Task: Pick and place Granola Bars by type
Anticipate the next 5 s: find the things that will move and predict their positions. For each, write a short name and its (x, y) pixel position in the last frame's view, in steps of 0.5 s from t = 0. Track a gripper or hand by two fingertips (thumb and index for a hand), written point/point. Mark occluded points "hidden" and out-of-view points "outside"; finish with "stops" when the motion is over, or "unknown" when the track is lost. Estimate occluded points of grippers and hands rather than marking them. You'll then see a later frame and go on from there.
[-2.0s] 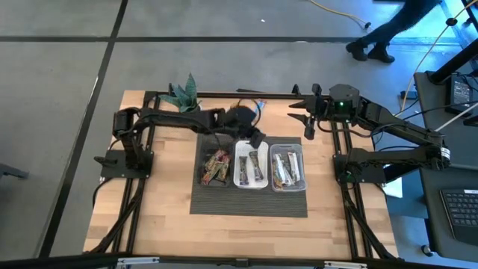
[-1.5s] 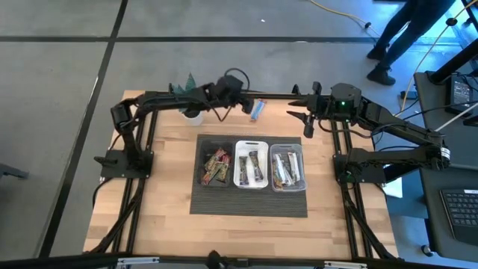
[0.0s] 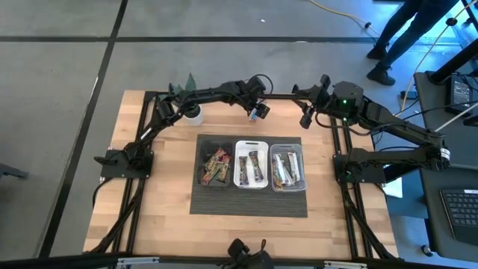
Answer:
blue and red granola bar: (258, 109) (258, 109) (258, 109) (258, 109) (258, 109) (258, 109) (258, 110) (257, 111) (256, 110) (256, 108) (252, 101)
hand on the right: outside outside outside (311, 247)/(317, 235) (302, 244)/(309, 232) (294, 242)/(300, 230) (288, 241)/(293, 229) (284, 241)/(286, 228) (284, 243)/(286, 230) (285, 246)/(289, 233) (293, 253)/(298, 241)
robot's left gripper: (253, 106)/(263, 112) (251, 107)/(260, 113) (250, 109)/(258, 116) (244, 99)/(252, 107) (228, 101)/(237, 110) (227, 104)/(235, 114) (234, 105)/(238, 115) (239, 107)/(243, 117) (239, 108)/(242, 118) (240, 110)/(243, 119) (236, 97)/(240, 108)
robot's right gripper: (291, 99)/(294, 92) (293, 93)/(297, 87) (278, 100)/(280, 95) (275, 101)/(275, 96) (271, 98)/(270, 92) (265, 103)/(261, 93) (261, 108)/(257, 97) (262, 114)/(257, 104) (262, 115)/(259, 107) (262, 114)/(261, 110) (257, 108)/(256, 104)

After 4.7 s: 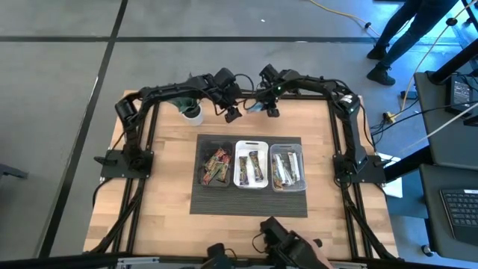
blue and red granola bar: (255, 107) (249, 98) (246, 90) (243, 95) (241, 97) (242, 99) (241, 111) (227, 137) (225, 148) (223, 159) (223, 162)
hand on the right: (286, 247)/(291, 235) (297, 256)/(303, 245) outside outside outside outside outside outside outside outside outside
robot's left gripper: (238, 106)/(242, 116) (234, 93)/(238, 104) (241, 86)/(245, 99) (244, 91)/(247, 105) (245, 93)/(246, 101) (245, 95)/(246, 100) (243, 105)/(244, 109) (227, 134)/(229, 137) (222, 152)/(224, 153) (215, 168)/(218, 170) (216, 166)/(219, 168)
robot's right gripper: (262, 111)/(261, 107) (255, 104)/(255, 100) (252, 97)/(251, 93) (246, 104)/(245, 99) (246, 104)/(245, 99) (246, 104)/(245, 100) (261, 106)/(262, 96) (277, 99)/(281, 88) stops

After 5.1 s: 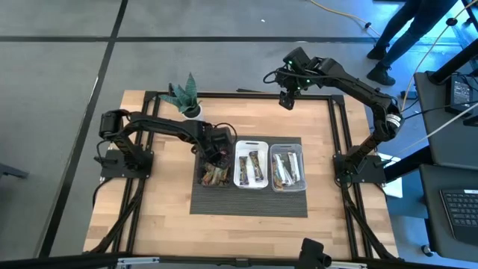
robot's left gripper: (216, 165)/(220, 167) (220, 144)/(224, 149) (212, 130)/(214, 136) (194, 129)/(194, 135) (188, 130)/(188, 135) (188, 131)/(189, 136) (188, 130)/(189, 135) (188, 130)/(189, 135) (186, 125)/(188, 130) stops
robot's right gripper: (278, 98)/(281, 88) (284, 108)/(287, 99) (293, 128)/(293, 121) (301, 130)/(301, 121) (300, 139)/(298, 130) (298, 142)/(296, 132) (300, 143)/(298, 133) (302, 138)/(303, 129) (301, 132)/(305, 123) stops

